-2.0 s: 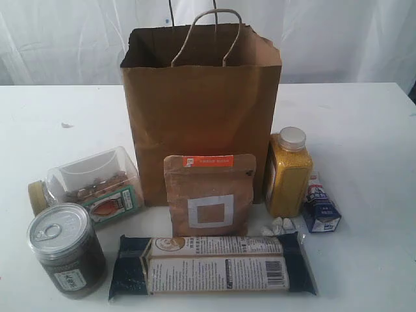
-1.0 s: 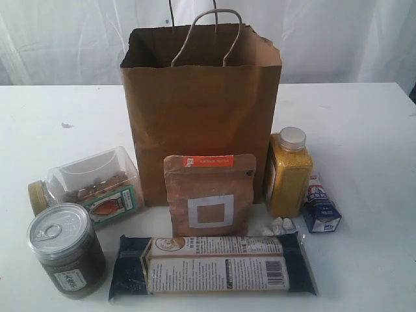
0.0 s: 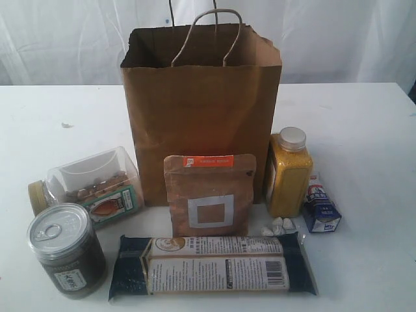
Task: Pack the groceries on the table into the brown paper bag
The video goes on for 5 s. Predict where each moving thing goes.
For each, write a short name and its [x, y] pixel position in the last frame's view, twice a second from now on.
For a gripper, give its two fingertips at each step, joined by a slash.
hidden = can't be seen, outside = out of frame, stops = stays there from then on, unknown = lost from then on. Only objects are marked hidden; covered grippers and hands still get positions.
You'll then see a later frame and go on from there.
robot's right gripper: outside outside outside [353, 256]/[353, 256] [308, 244]/[337, 229] [307, 196]/[351, 188] [306, 159]/[350, 153] [278, 168]/[319, 159] [274, 171]/[314, 161] [276, 177]/[316, 168] [274, 168]/[312, 159]

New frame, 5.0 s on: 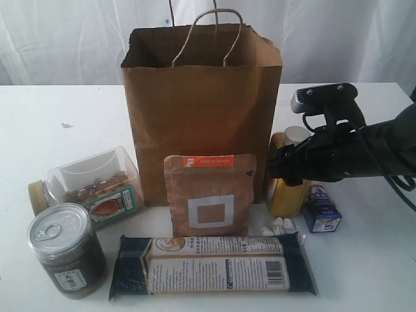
yellow grain bottle with white cap: [290, 172] [290, 171] [290, 170] [290, 170] [295, 156] [315, 140] [335, 124] [354, 51] [325, 8] [282, 8] [250, 18]
robot's right gripper: [274, 168]/[312, 159] [278, 167]/[309, 159] [278, 167]/[309, 159] [278, 167]/[309, 159] [283, 142]/[315, 134] [288, 117]/[323, 108] [312, 115]/[350, 97] outside outside outside outside

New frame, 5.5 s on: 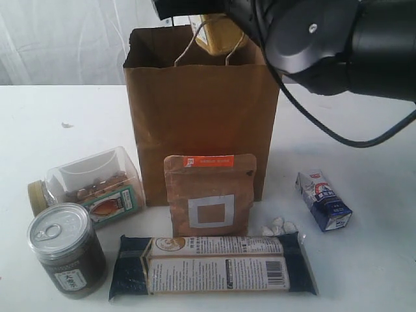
yellow grain bottle with white cap: [218, 29] [234, 37] [245, 44] [243, 51] [245, 57] hidden hidden hidden hidden hidden hidden
robot's right gripper: outside outside outside [226, 7]/[266, 5] [235, 15]/[274, 17] [222, 19]/[279, 21] [223, 28]/[281, 27] outside outside outside [345, 153]/[345, 153]

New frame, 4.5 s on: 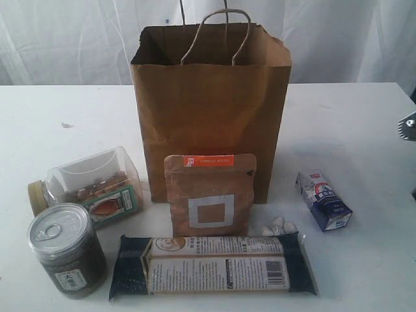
small blue and white carton: [324, 201] [324, 201] [324, 201] [324, 201] [324, 201] [324, 201] [324, 201] [325, 201] [328, 200] [326, 154] [322, 79]
robot's right gripper: outside [345, 153]/[345, 153] [314, 204]/[314, 204] [386, 169]/[386, 169] [335, 181]/[364, 175] [314, 174]/[349, 171] [306, 186]/[341, 185] [305, 197]/[338, 197] [308, 199]/[335, 199] [318, 178]/[348, 178] [345, 157]/[379, 156]

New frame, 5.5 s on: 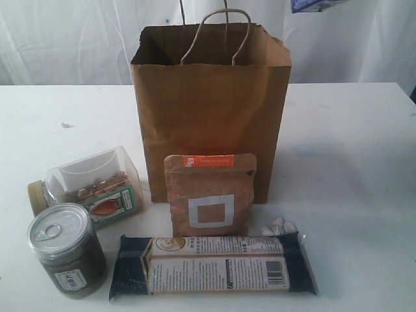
small blue and white carton: [317, 3] [280, 14] [243, 24] hidden hidden hidden hidden hidden hidden hidden hidden
robot's right gripper: outside outside [224, 1]/[249, 5] [221, 11]/[245, 13] [209, 22]/[234, 15] [209, 17]/[235, 8] [214, 3]/outside [326, 33]/[336, 28] outside outside outside

